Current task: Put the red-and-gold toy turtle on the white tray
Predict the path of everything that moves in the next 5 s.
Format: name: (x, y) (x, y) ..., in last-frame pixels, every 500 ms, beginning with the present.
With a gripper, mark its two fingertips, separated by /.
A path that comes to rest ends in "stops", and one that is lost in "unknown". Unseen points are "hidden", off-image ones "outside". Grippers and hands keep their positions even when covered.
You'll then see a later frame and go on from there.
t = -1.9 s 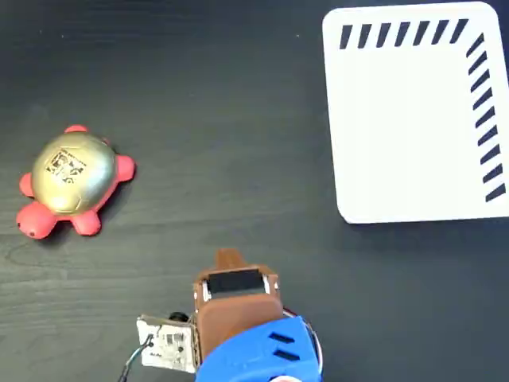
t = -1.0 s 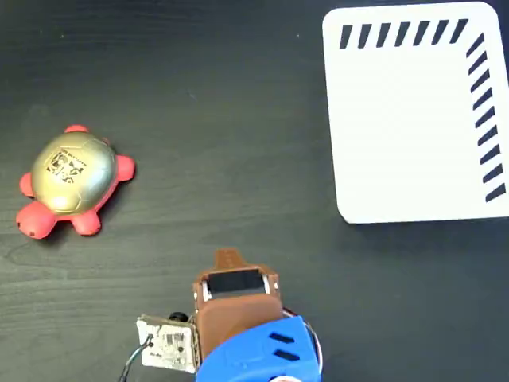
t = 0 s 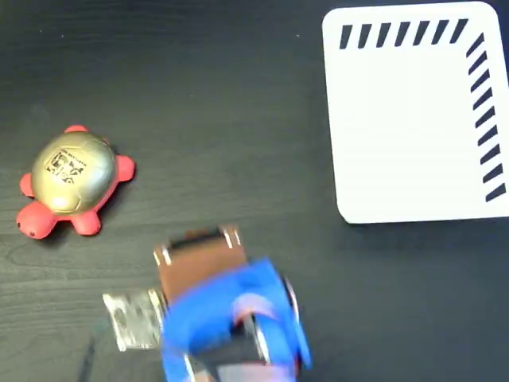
brown robot gripper: (194, 233)/(196, 240) (141, 173)/(145, 180) (84, 137)/(95, 158) (59, 113)/(86, 169) (56, 111)/(88, 177) (54, 111)/(90, 183) (52, 111)/(92, 190) (54, 119)/(94, 198) (56, 127)/(96, 205) (58, 132)/(98, 209) (62, 137)/(100, 210)

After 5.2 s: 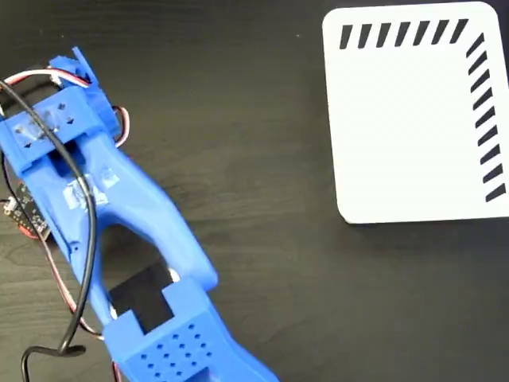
red-and-gold toy turtle: (73, 181) (81, 185) (82, 185) (77, 151) (71, 110) (187, 54) (347, 64) (413, 89) (414, 100) (414, 104) (412, 98)
brown robot gripper: (64, 138)/(101, 209) (69, 147)/(98, 210) (69, 147)/(98, 210) (62, 110)/(94, 174) (53, 66)/(90, 133) (187, 14)/(203, 82) (361, 28)/(353, 97) (429, 56)/(410, 122) (430, 67)/(411, 133) (432, 70)/(412, 139) (436, 57)/(413, 138)

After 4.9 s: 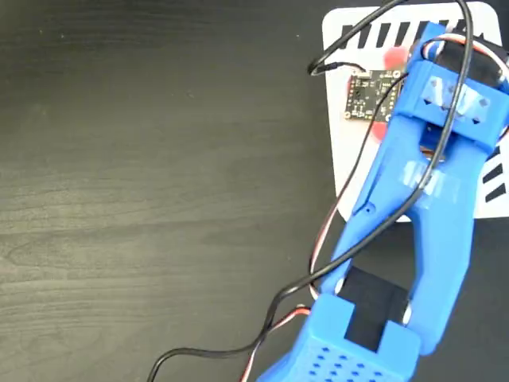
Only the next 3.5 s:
brown robot gripper: (435, 60)/(413, 138) (438, 49)/(413, 138) (442, 27)/(418, 111) (335, 7)/(327, 44) (267, 79)/(267, 93) (229, 198)/(230, 204) (231, 247)/(231, 251) (231, 250)/(231, 254)

